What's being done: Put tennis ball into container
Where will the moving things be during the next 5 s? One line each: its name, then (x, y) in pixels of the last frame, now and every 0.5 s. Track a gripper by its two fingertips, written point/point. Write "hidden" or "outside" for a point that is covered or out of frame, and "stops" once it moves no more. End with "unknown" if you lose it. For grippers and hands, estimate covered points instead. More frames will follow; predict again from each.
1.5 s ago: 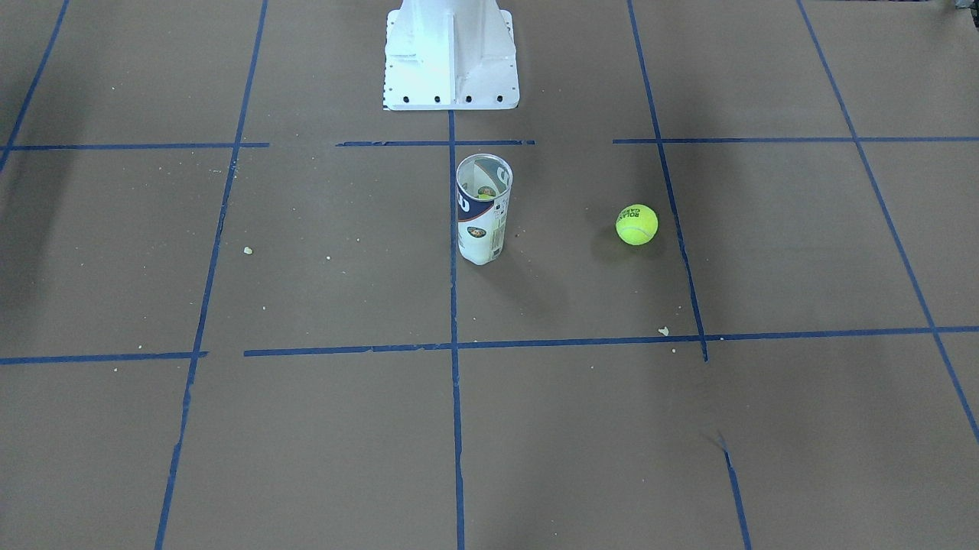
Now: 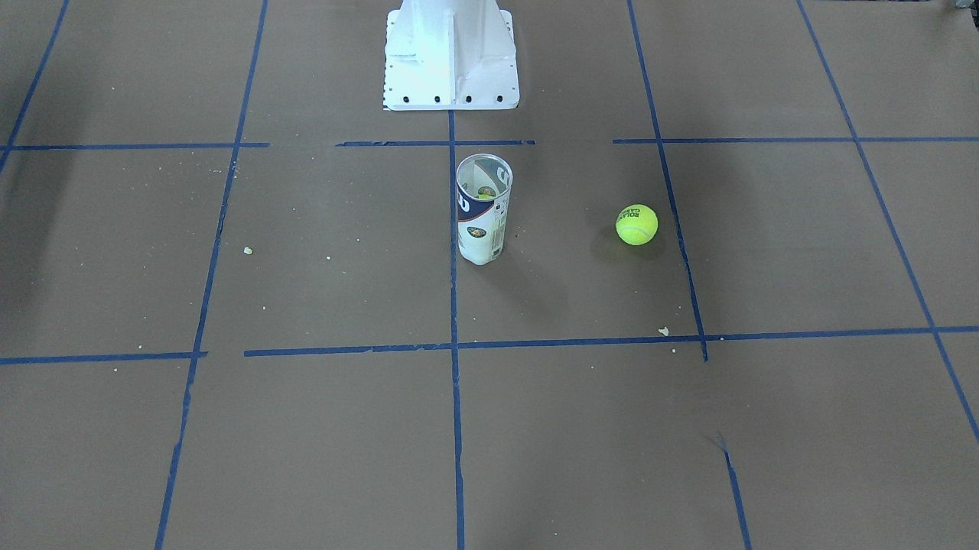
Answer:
yellow tennis ball: (636, 225) (636, 225) (636, 225) (636, 225) (636, 225) (636, 225) (636, 225) (636, 225) (636, 225) (641, 217) (651, 200)
robot's left gripper: outside outside (896, 231)/(839, 223) (725, 232)/(674, 234) (680, 229)/(630, 236) (667, 228)/(619, 235) (661, 227)/(614, 234) (660, 228)/(613, 235) (659, 228)/(613, 235) (649, 228)/(616, 232) (656, 211)/(621, 215)

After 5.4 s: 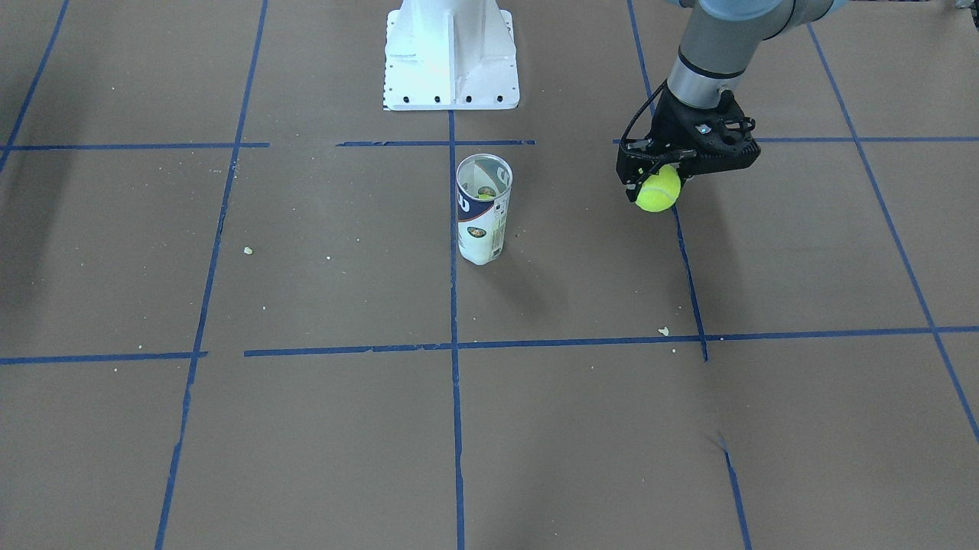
yellow tennis ball: (658, 188) (597, 173) (537, 158) (502, 155) (490, 162) (485, 170) (484, 178) (484, 187) stops
robot's left gripper: (669, 195)/(631, 201) (616, 161)/(575, 167) (548, 155)/(505, 164) (507, 162)/(466, 173) (504, 168)/(463, 179) (509, 166)/(462, 179) (526, 160)/(467, 176) (628, 184)/(566, 186) (831, 230)/(762, 223) outside outside

